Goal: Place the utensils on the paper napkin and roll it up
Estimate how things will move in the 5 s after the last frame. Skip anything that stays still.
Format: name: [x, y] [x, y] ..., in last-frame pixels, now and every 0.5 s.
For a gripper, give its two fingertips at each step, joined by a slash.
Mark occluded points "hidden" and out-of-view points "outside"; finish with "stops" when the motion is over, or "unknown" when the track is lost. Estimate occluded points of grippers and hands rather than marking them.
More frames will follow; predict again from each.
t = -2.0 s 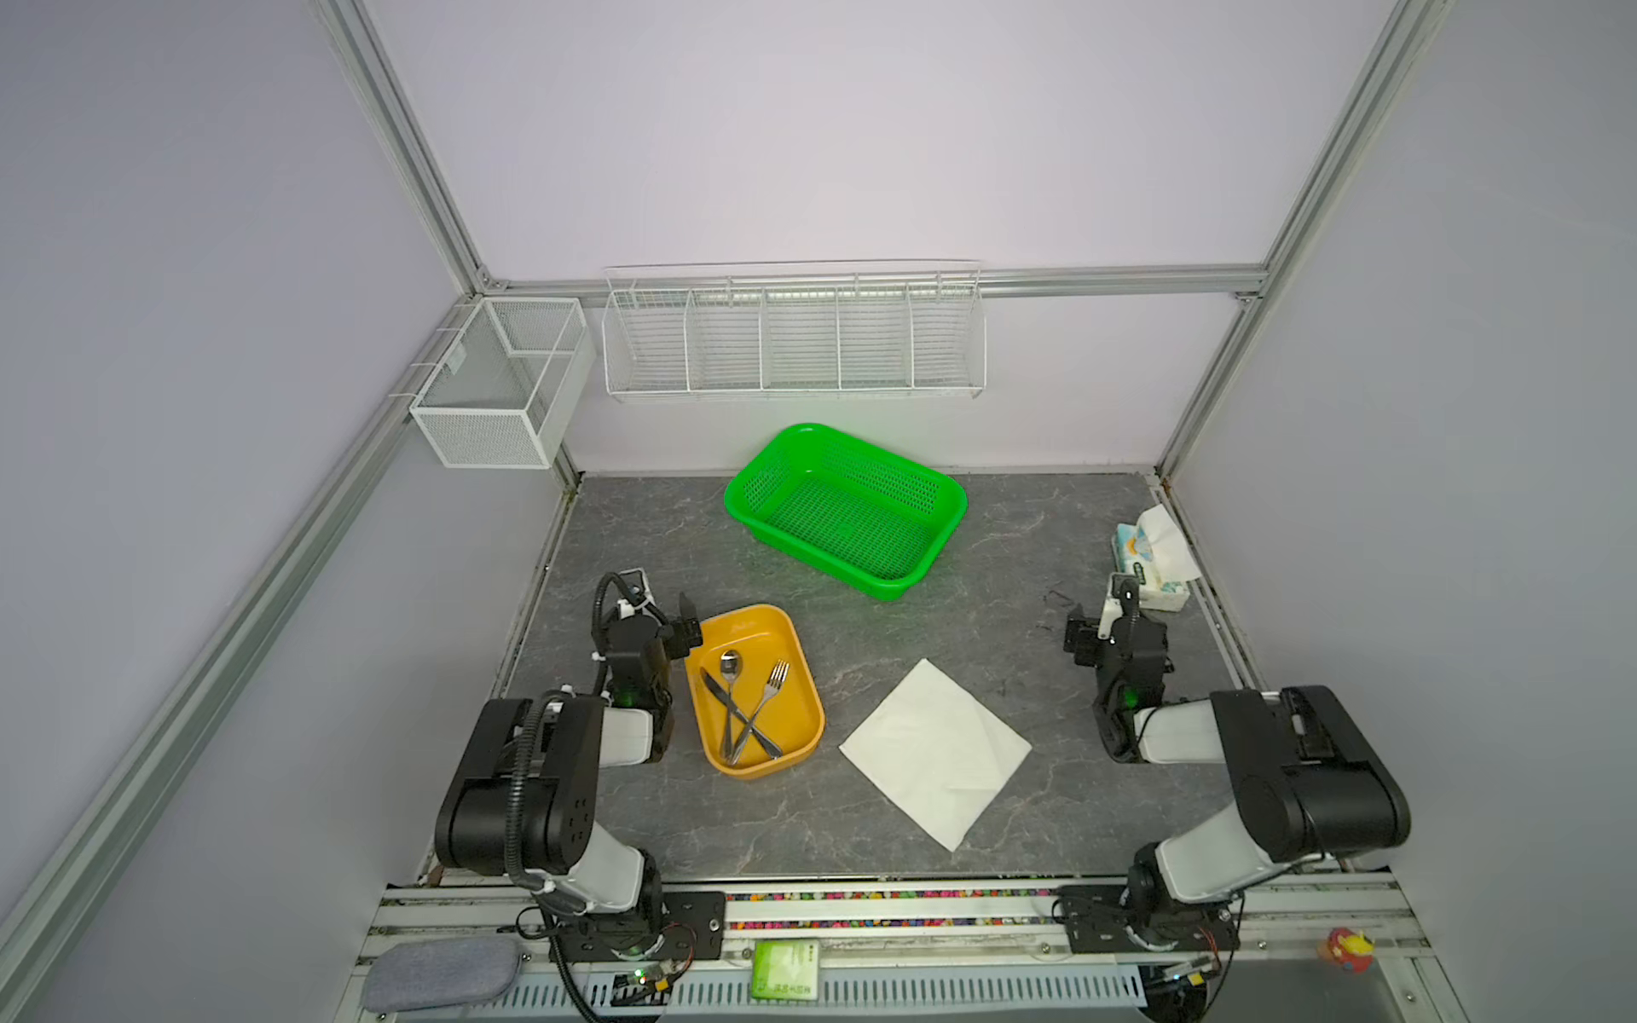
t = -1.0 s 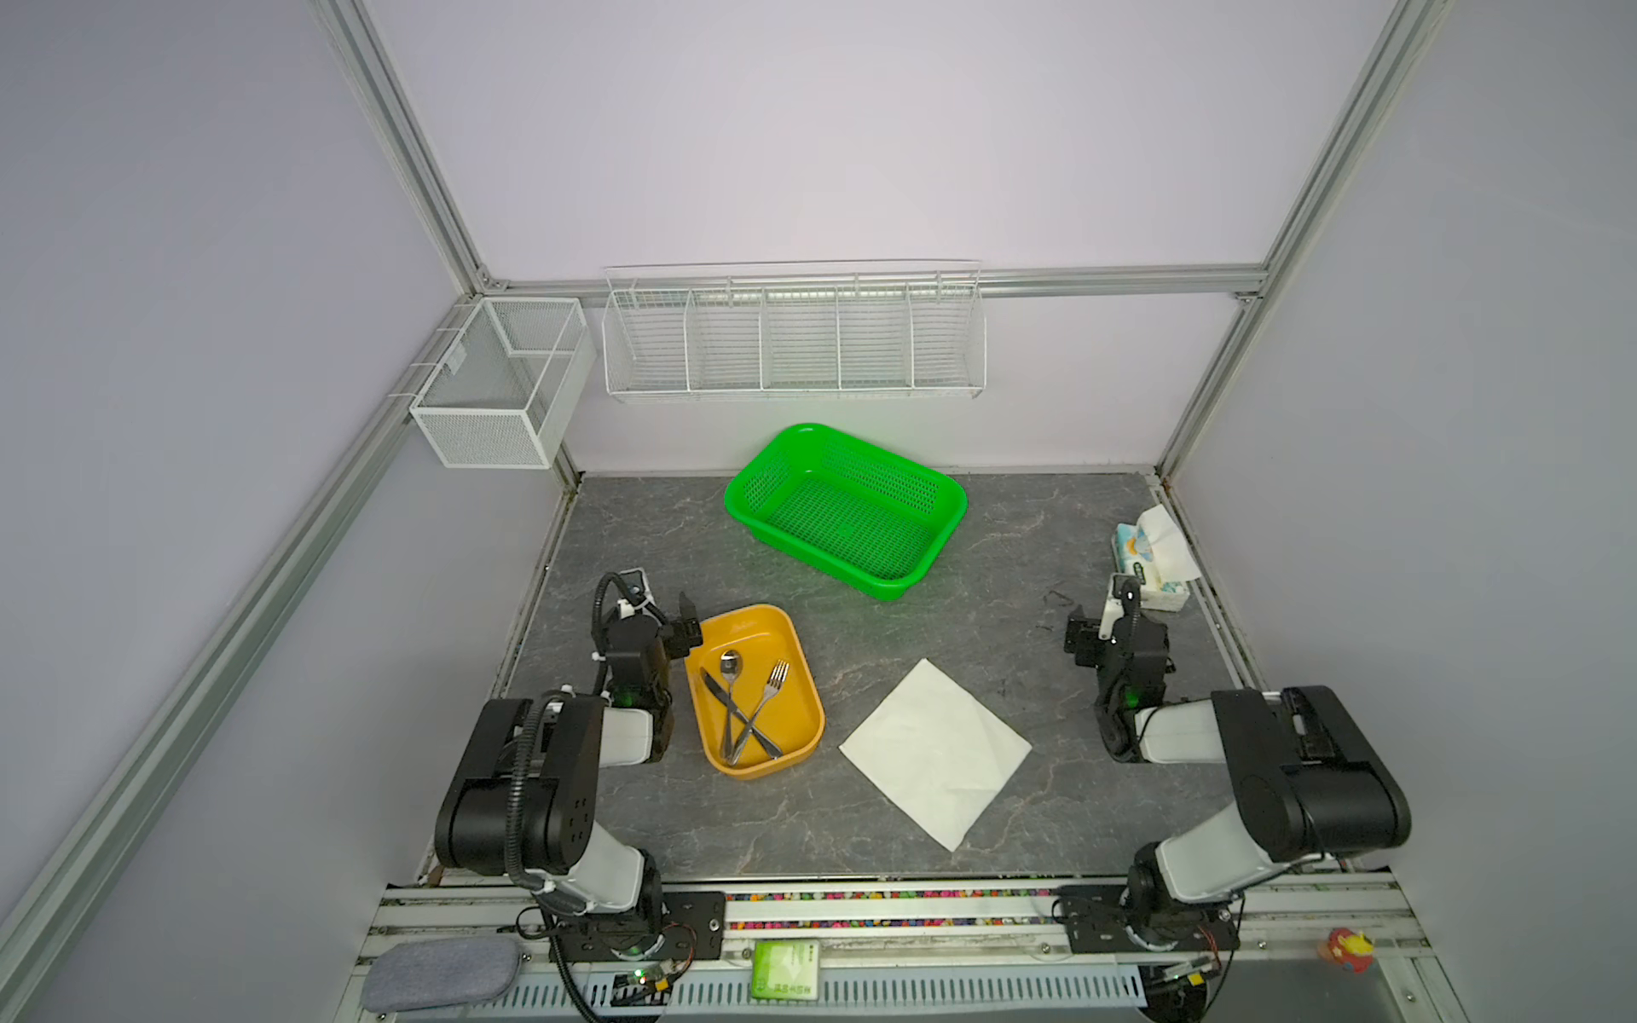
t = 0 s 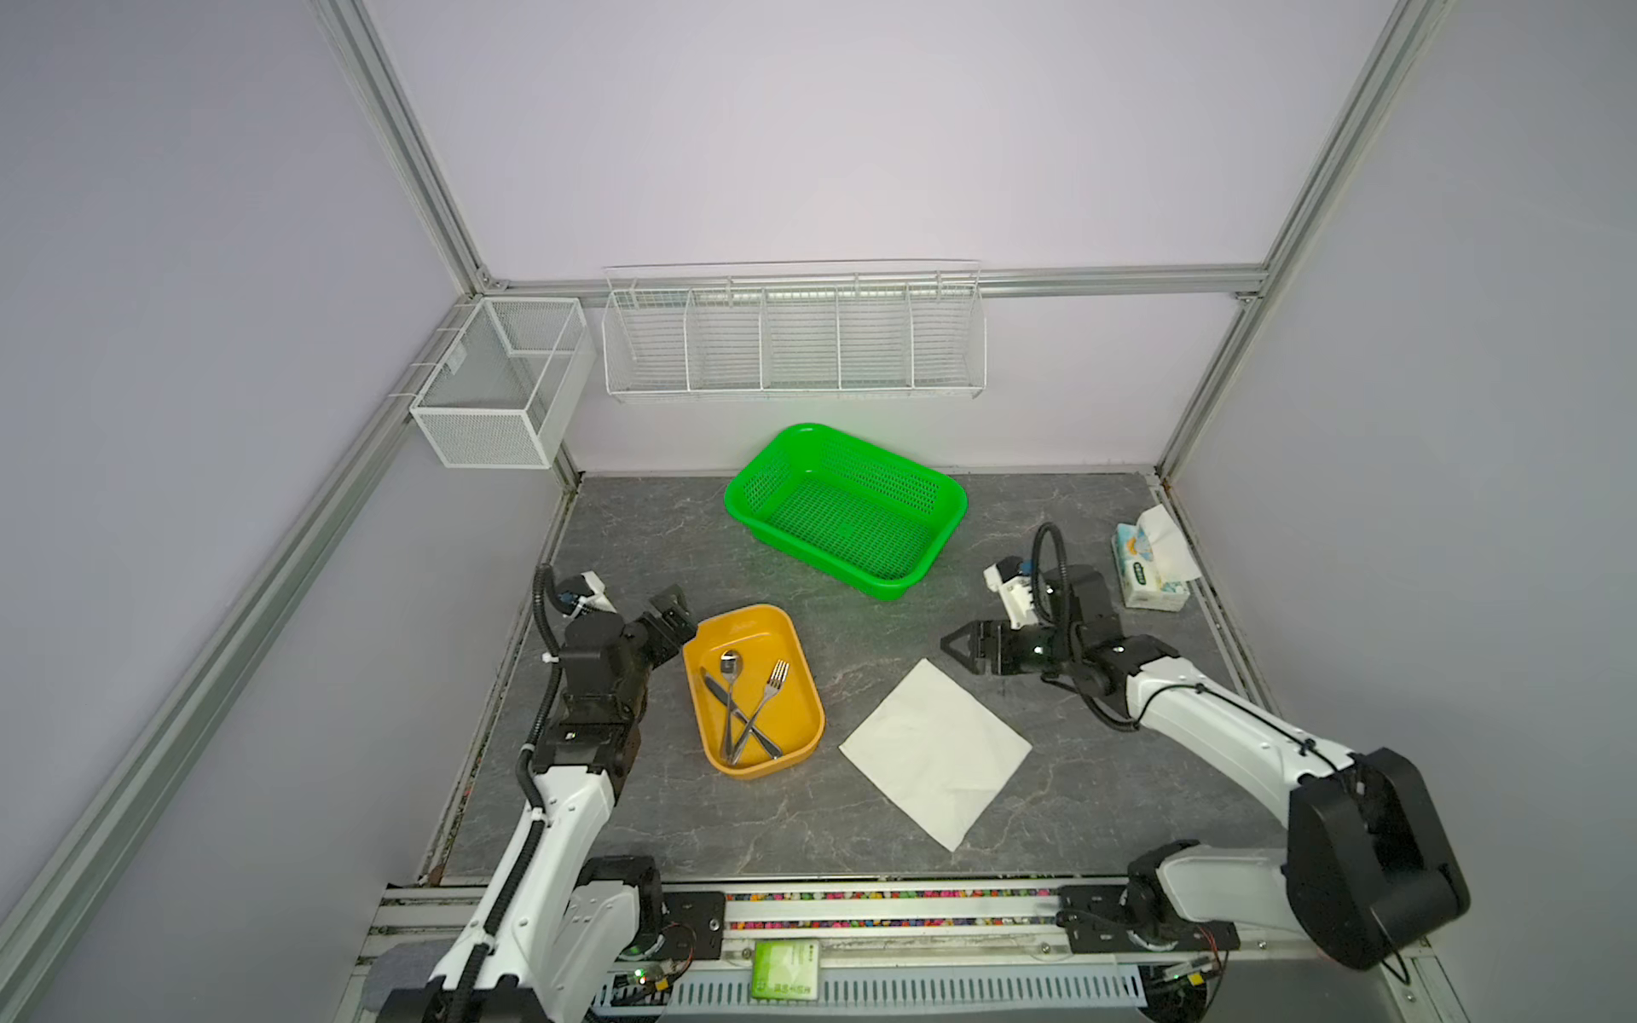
white paper napkin: [934, 752] [925, 734] [917, 717] [913, 708] stops
left gripper: [655, 598]/[686, 609] [676, 608]/[701, 627] [697, 617]/[716, 646] [705, 625]/[723, 658] [710, 634]/[726, 669] [717, 629]/[726, 659] [717, 610]/[722, 641] [706, 607]/[711, 637] [707, 649]/[729, 659] [726, 660]/[751, 666] [737, 663]/[757, 671]
right gripper: [941, 644]/[969, 629] [917, 664]/[940, 649] [892, 684]/[911, 669] [877, 688]/[901, 670] [845, 704]/[872, 681] [789, 709]/[811, 686] [789, 677]/[809, 656] [841, 631]/[862, 614] [878, 628]/[895, 612] [890, 647]/[905, 629] [898, 688]/[913, 671]

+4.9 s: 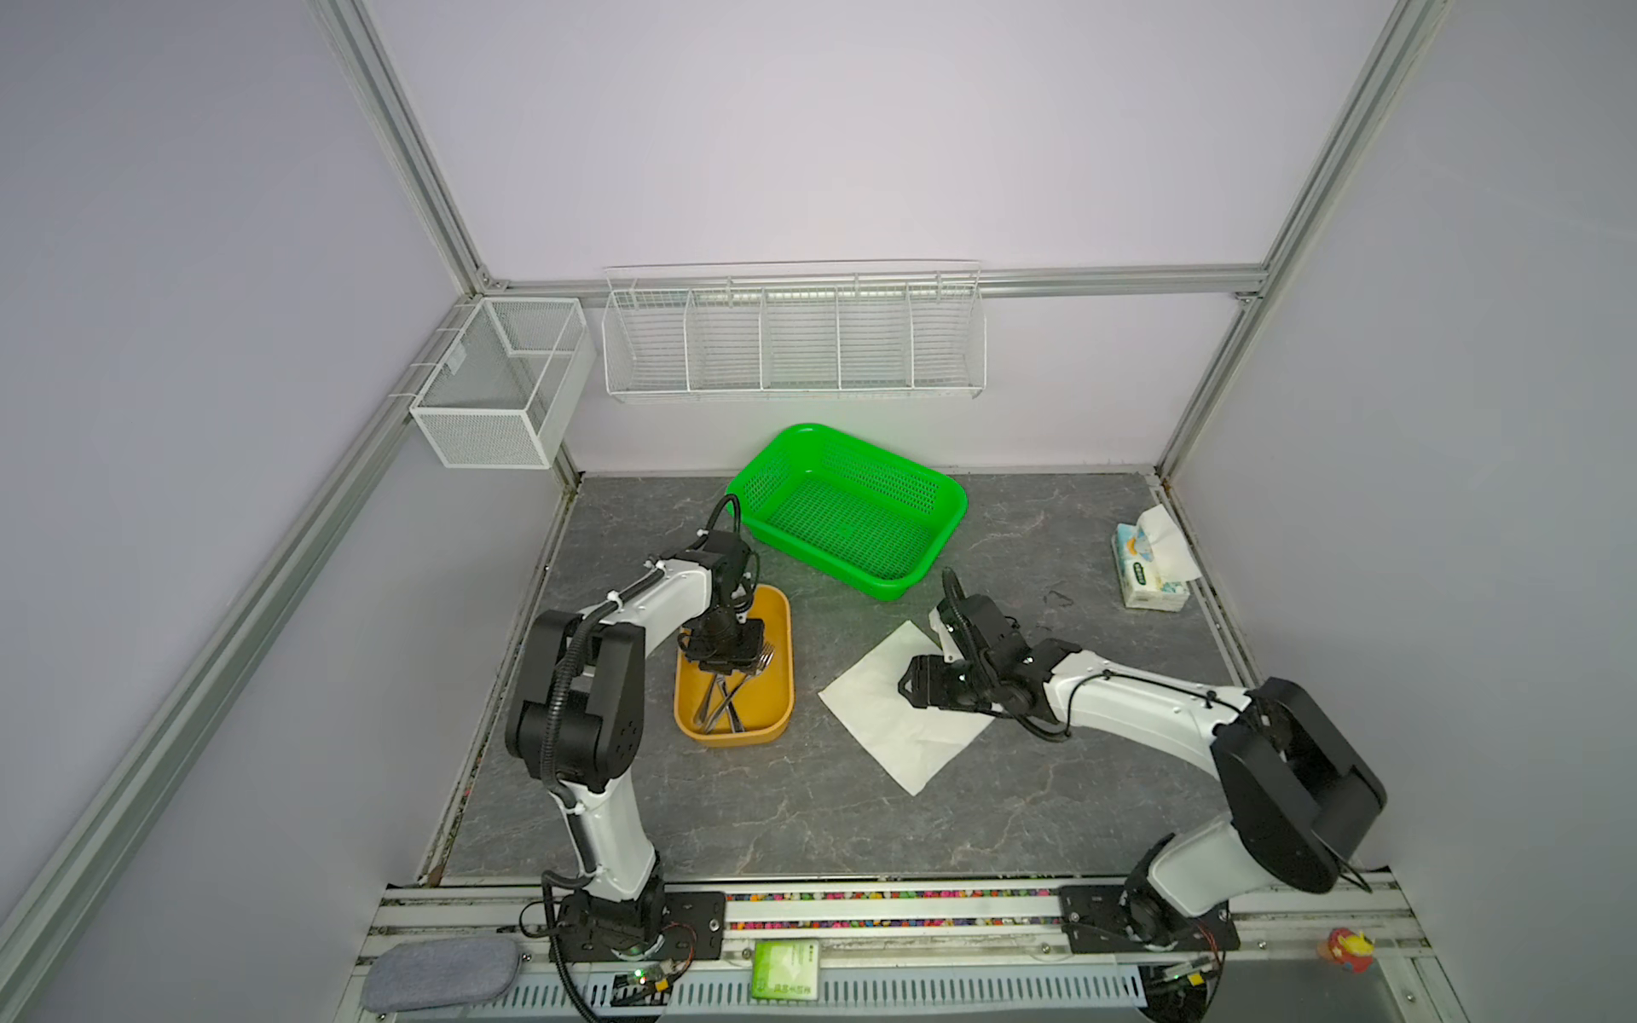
metal fork: [742, 685] [742, 685] [742, 685] [742, 685] [742, 683] [742, 683] [740, 676] [755, 669] [829, 665] [882, 676] [914, 682]
left gripper: [737, 662]/[757, 670] [737, 668]/[757, 675] [734, 674]/[753, 684] [734, 681]/[748, 687] [736, 683]/[747, 686] [737, 683]/[747, 685] [738, 669]/[748, 671] [755, 653]/[765, 655] [826, 648]/[836, 650] [877, 665]/[888, 666] [909, 674]/[919, 674]
right gripper: [898, 688]/[913, 670] [898, 691]/[913, 673] [900, 691]/[915, 673] [909, 701]/[922, 681] [913, 697]/[927, 677] [913, 696]/[929, 675] [921, 689]/[935, 670] [936, 681]/[948, 663] [969, 675]/[982, 659] [992, 685]/[1004, 668] [1005, 691]/[1018, 673]

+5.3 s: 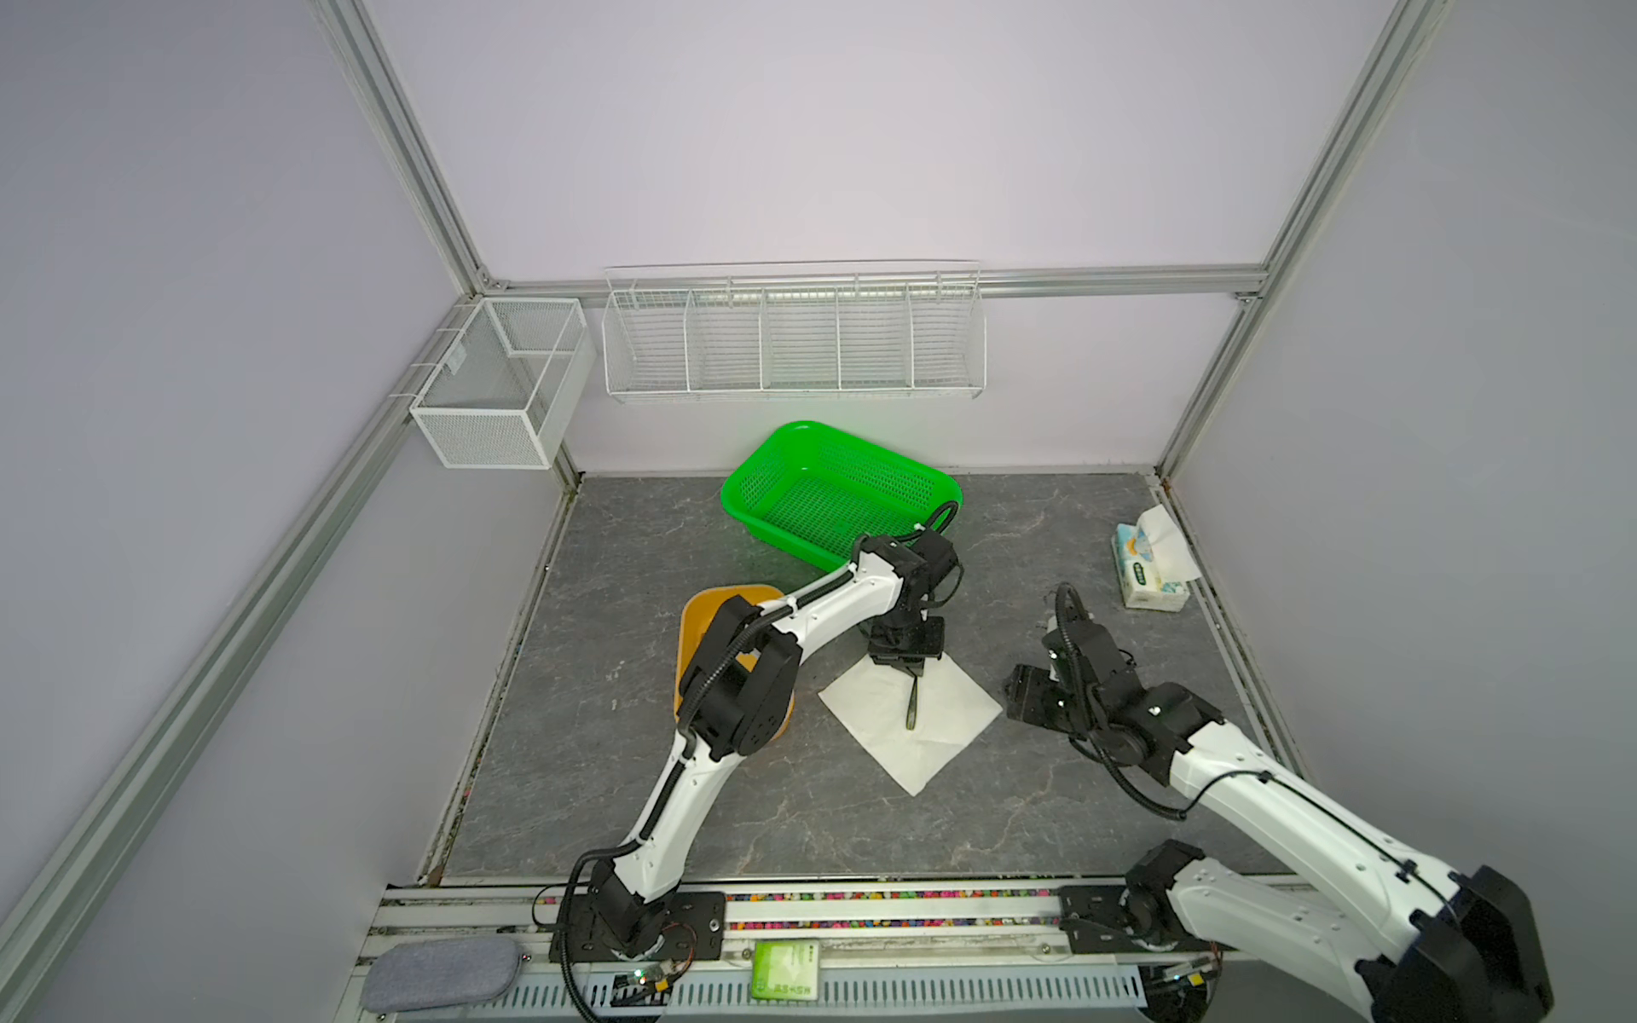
left gripper: [911, 673]/[921, 673] [912, 671]/[922, 671] [913, 670]/[923, 670] [914, 671]/[924, 671] [915, 673]/[927, 673] [913, 673]/[931, 673] [848, 653]/[868, 653] [783, 634]/[806, 634] [729, 659]/[752, 659] [702, 669]/[724, 669] [703, 666]/[724, 666]
right gripper: [1005, 691]/[1018, 673] [1005, 691]/[1018, 673] [1005, 691]/[1018, 673] [1005, 691]/[1018, 673] [1005, 691]/[1018, 673] [1005, 691]/[1018, 673] [972, 679]/[987, 662] [939, 668]/[957, 652] [904, 664]/[923, 647] [884, 664]/[904, 646] [884, 665]/[904, 647]

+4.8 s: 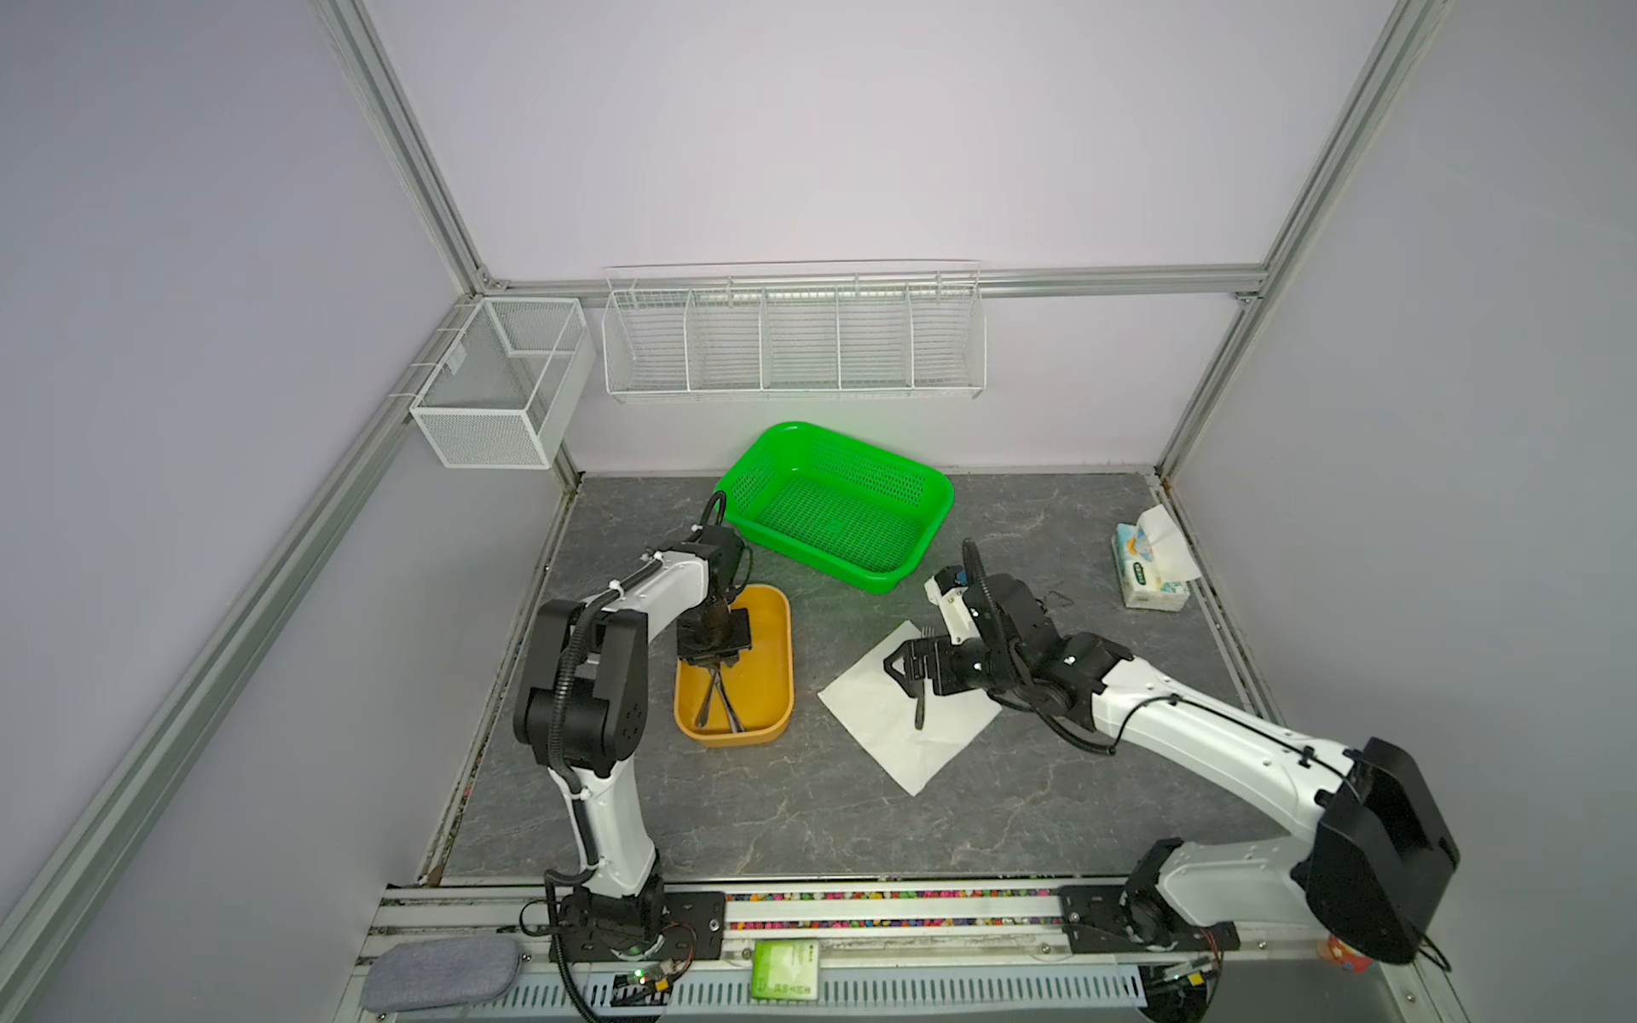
metal spoon: [714, 673] [714, 673] [714, 673] [714, 673] [714, 673] [717, 676] [739, 678] stops
left gripper: [703, 665]/[724, 665] [703, 668]/[724, 668] [701, 661]/[721, 661] [701, 662]/[722, 662] [704, 663]/[724, 663] [709, 668]/[724, 668] [731, 670]/[744, 670] [747, 670]/[757, 670] stops

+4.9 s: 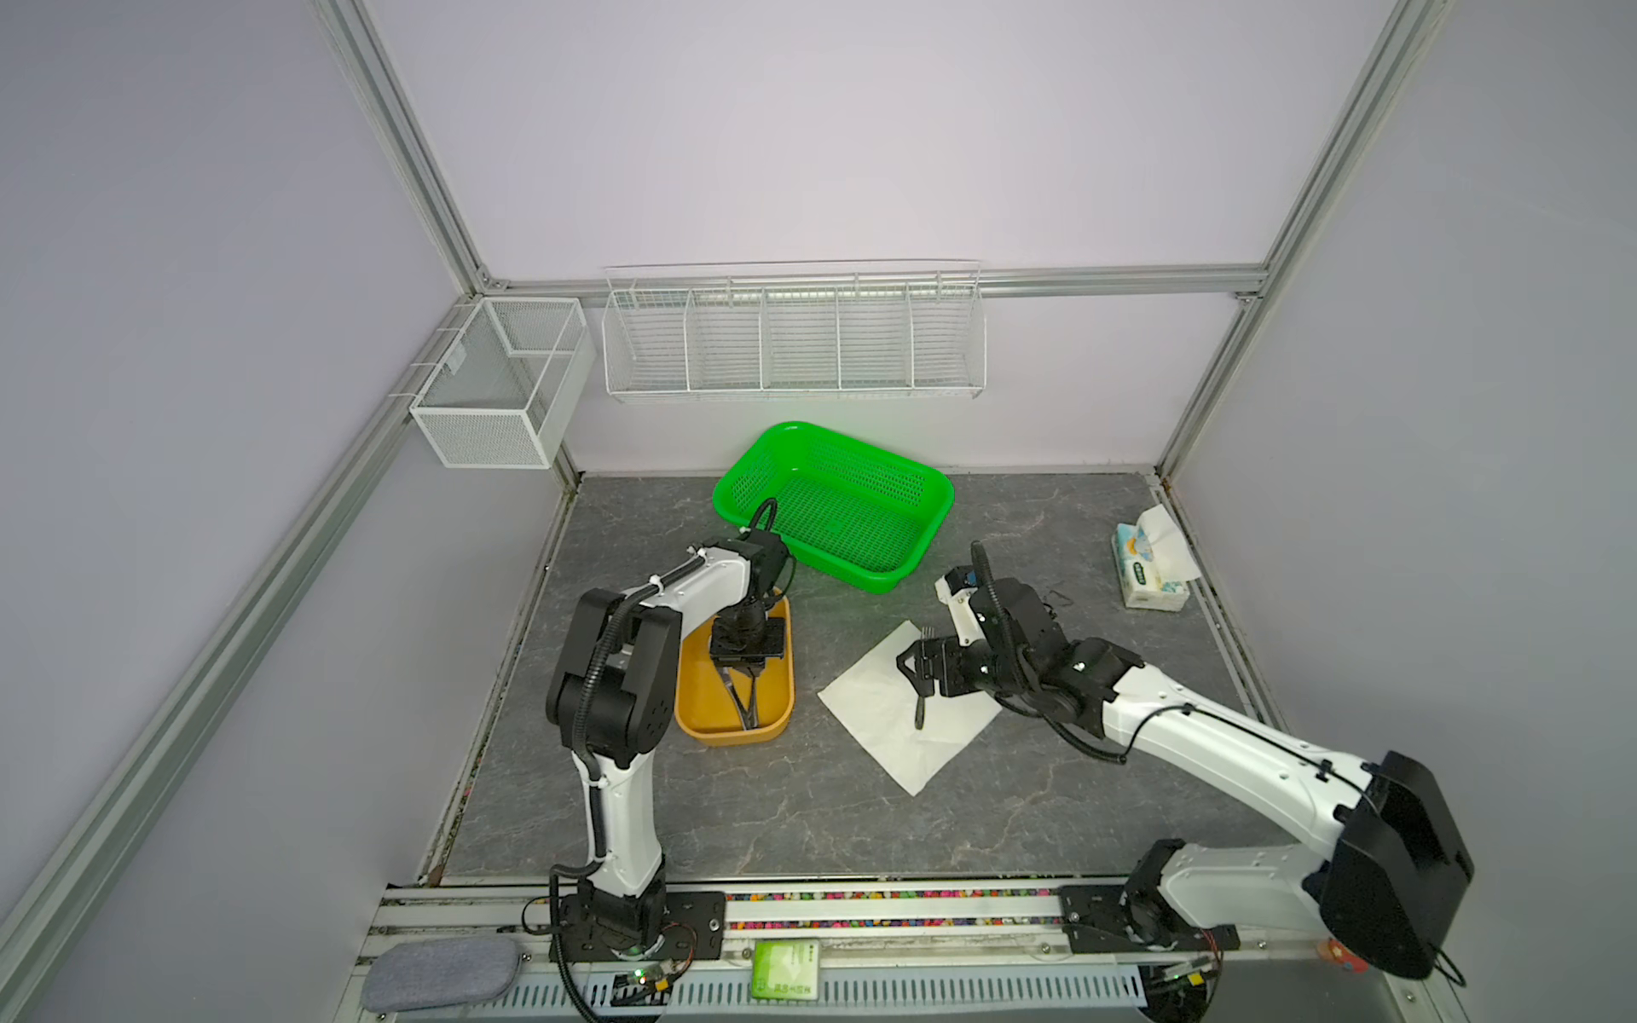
metal spoon: [752, 678] [749, 670] [763, 665] [776, 660] [839, 675] [884, 682] [897, 676] [903, 679] stops
left gripper: [747, 673]/[757, 673] [744, 668]/[754, 668] [758, 657]/[768, 657] [771, 646]/[781, 646] [836, 659]/[846, 659] [879, 671]/[889, 671] [891, 668]/[902, 668] [898, 672]/[908, 672] stops
right gripper: [895, 662]/[916, 644] [903, 668]/[921, 652] [915, 664]/[933, 649] [927, 660]/[945, 645] [944, 661]/[959, 646] [957, 664]/[973, 651] stops

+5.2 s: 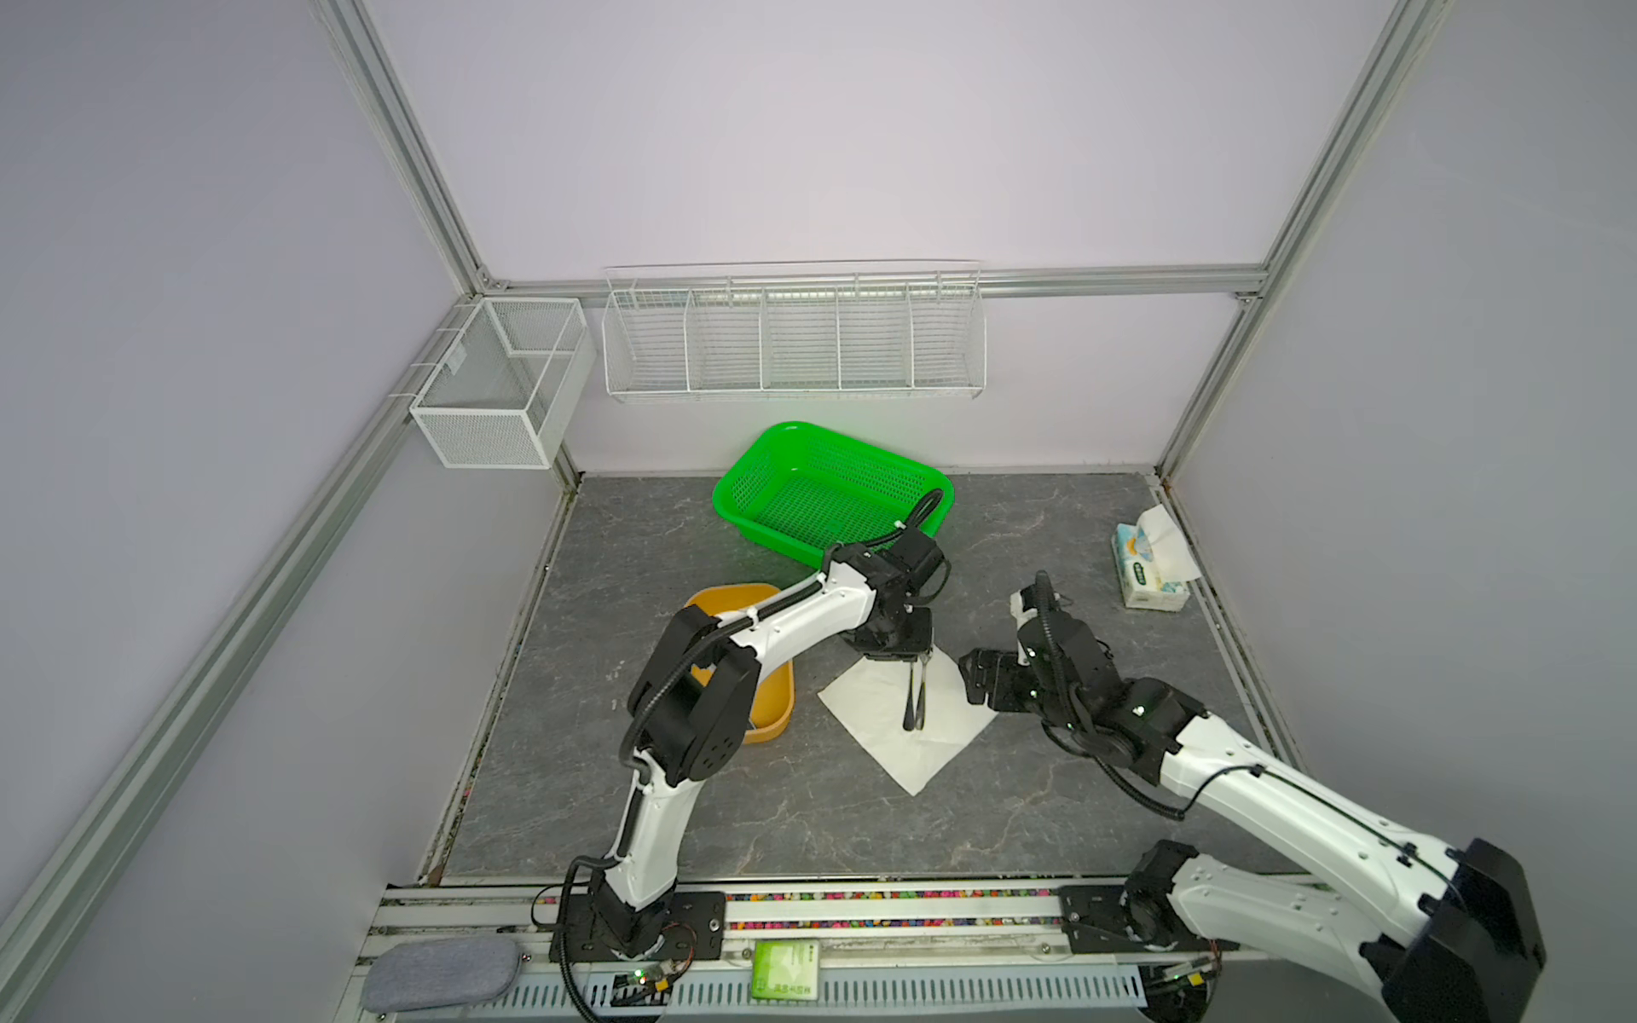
left gripper: [895, 657]/[916, 657] [791, 647]/[813, 647] [712, 676]/[735, 673] [715, 695]/[739, 690] [720, 694]/[739, 691] [726, 689]/[741, 687] stops
right gripper: [957, 665]/[972, 652] [918, 661]/[938, 646] [872, 659]/[893, 641] stops

